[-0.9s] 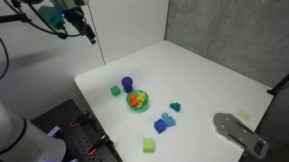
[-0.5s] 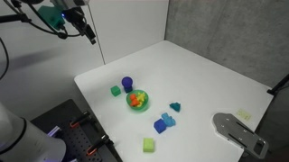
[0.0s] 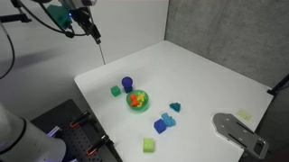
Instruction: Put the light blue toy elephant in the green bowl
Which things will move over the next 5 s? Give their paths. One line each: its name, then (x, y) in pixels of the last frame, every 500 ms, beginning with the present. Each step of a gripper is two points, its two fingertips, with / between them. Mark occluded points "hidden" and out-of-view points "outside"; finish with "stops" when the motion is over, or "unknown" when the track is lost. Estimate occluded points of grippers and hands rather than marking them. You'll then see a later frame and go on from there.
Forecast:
gripper: (99, 44)/(89, 36) (114, 47)/(106, 39) (131, 60)/(123, 52) (147, 77)/(140, 68) (160, 98)/(153, 88) (162, 105)/(155, 94) (168, 108)/(162, 97) (175, 115)/(168, 103) (173, 122)/(168, 111) (173, 127)/(168, 115) (173, 127)/(169, 116)

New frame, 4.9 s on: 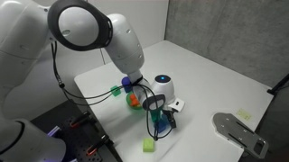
light blue toy elephant: (168, 120) (168, 120) (168, 121) (169, 115) (169, 110) (169, 104) (158, 94) (143, 95) (137, 97) (138, 99) (139, 102)
gripper: (173, 127)/(168, 116) (173, 127)/(169, 116) (171, 128)/(168, 116) (171, 126)/(168, 116) (172, 121)/(171, 117) (173, 108)/(172, 104) (161, 98)/(160, 96) (145, 100)/(144, 97) (143, 100)/(140, 94) (146, 92)/(141, 82) (143, 82)/(136, 72)

